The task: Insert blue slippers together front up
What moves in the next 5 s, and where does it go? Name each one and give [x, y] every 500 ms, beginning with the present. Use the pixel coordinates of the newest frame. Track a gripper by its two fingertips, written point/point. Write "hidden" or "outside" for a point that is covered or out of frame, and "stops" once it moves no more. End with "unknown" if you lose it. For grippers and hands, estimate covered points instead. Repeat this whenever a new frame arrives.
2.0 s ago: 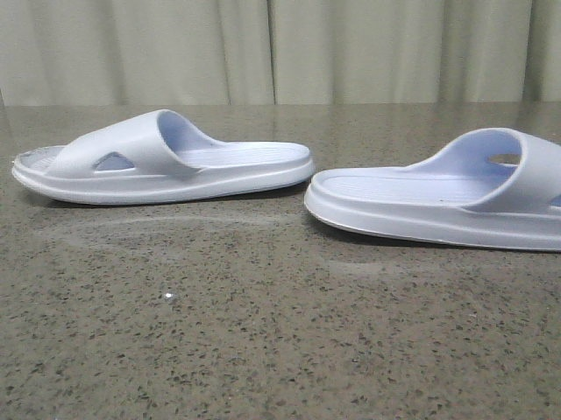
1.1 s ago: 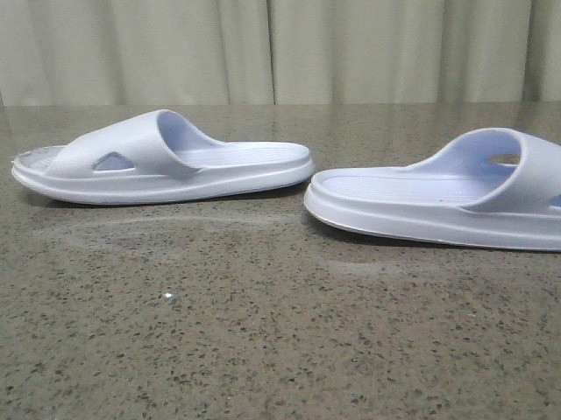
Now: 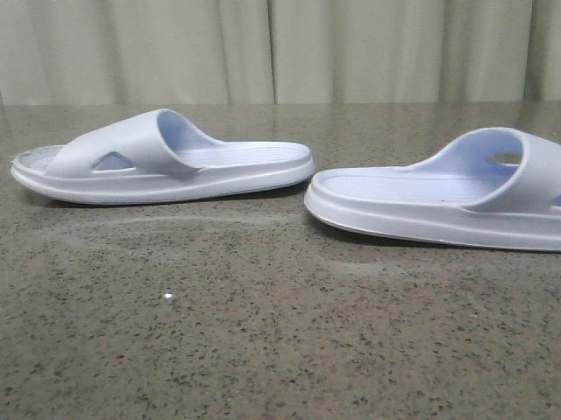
pale blue slipper: [162, 164] [162, 164] [162, 164] [162, 164] [162, 164] [162, 164] [162, 164] [163, 163] [165, 161] [160, 128] [155, 94]
left gripper: outside outside outside outside outside [25, 129]/[0, 184] [48, 137]/[10, 192] [71, 133]/[35, 183] [75, 139]/[42, 178] [62, 114]/[34, 148] [49, 90]/[27, 118]

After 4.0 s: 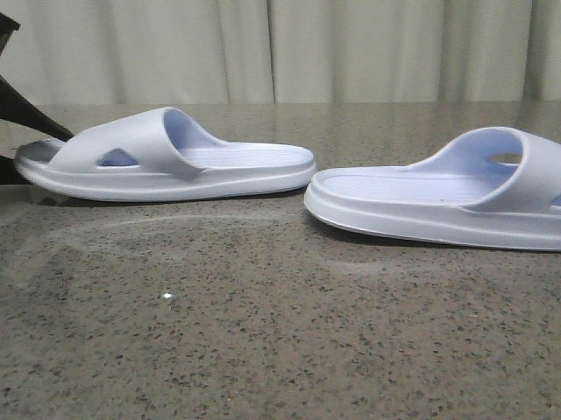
pale blue slipper: [165, 161] [160, 128] [155, 94] [151, 61] [149, 33] [147, 17] [147, 17] stops
pale blue slipper: [460, 197] [460, 197] [460, 197] [460, 197] [460, 197] [460, 197] [460, 197] [460, 197] [459, 197] [457, 196] [456, 181]
left gripper: [75, 139]/[42, 178] [62, 114]/[34, 148] [49, 90]/[27, 118] [37, 65]/[19, 88] [25, 34]/[8, 57] [18, 16]/[2, 39] stops

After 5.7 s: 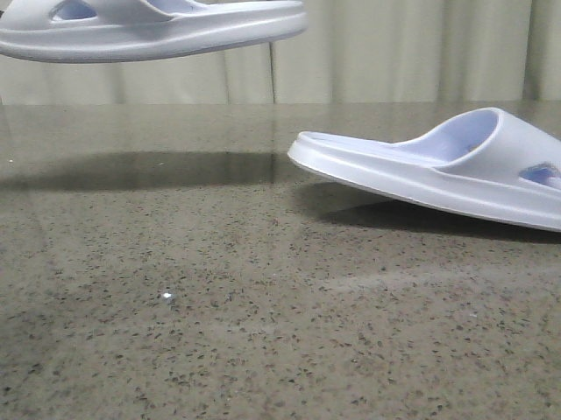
pale blue slipper: [146, 22] [145, 23] [144, 25] [143, 20] [152, 21] [169, 28] [187, 34] [204, 29] [222, 26] [225, 43] [215, 69]
pale blue slipper: [456, 172] [456, 169] [454, 108] [452, 28] [445, 0] [434, 0] [423, 0] [400, 0] [384, 0] [376, 2] [367, 23]
left gripper: [16, 19]/[0, 43] [16, 21]/[0, 44] [15, 22]/[0, 46] [13, 23]/[0, 46] [23, 24]/[9, 48] [40, 26]/[25, 51] [57, 28]/[40, 54] [71, 24]/[54, 52] [83, 21]/[67, 50] [90, 25]/[71, 52] [93, 28]/[70, 54]

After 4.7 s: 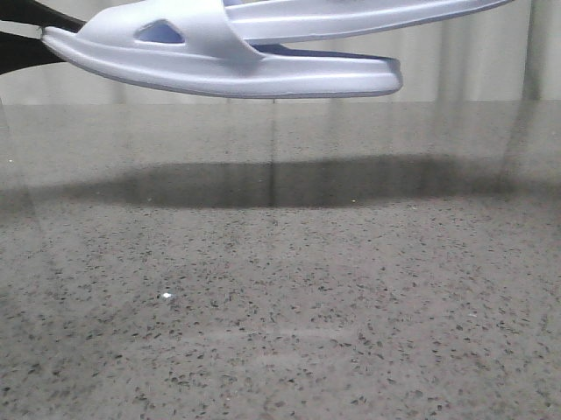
pale blue slipper: [221, 53] [210, 80] [202, 93] [200, 94] [199, 96] [201, 98] [203, 99] [208, 94] [246, 48] [265, 40] [247, 102]
pale blue slipper: [373, 3] [363, 37] [344, 42] [336, 56] [328, 67] [318, 67] [311, 66] [316, 60] [361, 25] [395, 19] [389, 68]
left gripper: [91, 27]/[70, 54] [95, 28]/[69, 53] [93, 30]/[67, 55] [94, 26]/[69, 52] [96, 24]/[71, 50] [100, 27]/[74, 53] [104, 31]/[78, 55] [106, 32]/[79, 57] [119, 17]/[95, 46] [129, 15]/[104, 45] [129, 45]/[99, 70]
right gripper: outside [501, 15]/[518, 38] [471, 10]/[489, 32] [460, 38]/[478, 59] [449, 59]/[466, 79] [435, 54]/[453, 72] [423, 47]/[442, 67] [422, 36]/[437, 73] outside outside outside

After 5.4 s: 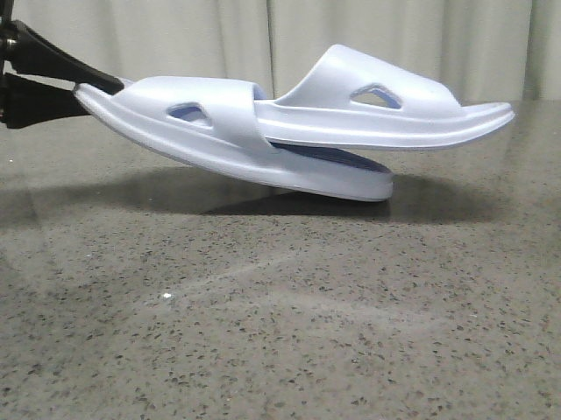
pale blue slipper: [231, 139] [232, 154] [232, 170] stops
pale blue slipper: [356, 107] [350, 119] [344, 131] stops
left gripper: [124, 87]/[97, 108] [131, 81]/[95, 135] [137, 74]/[92, 163] [112, 86]/[74, 168] [44, 54]/[0, 122] outside outside outside outside outside outside

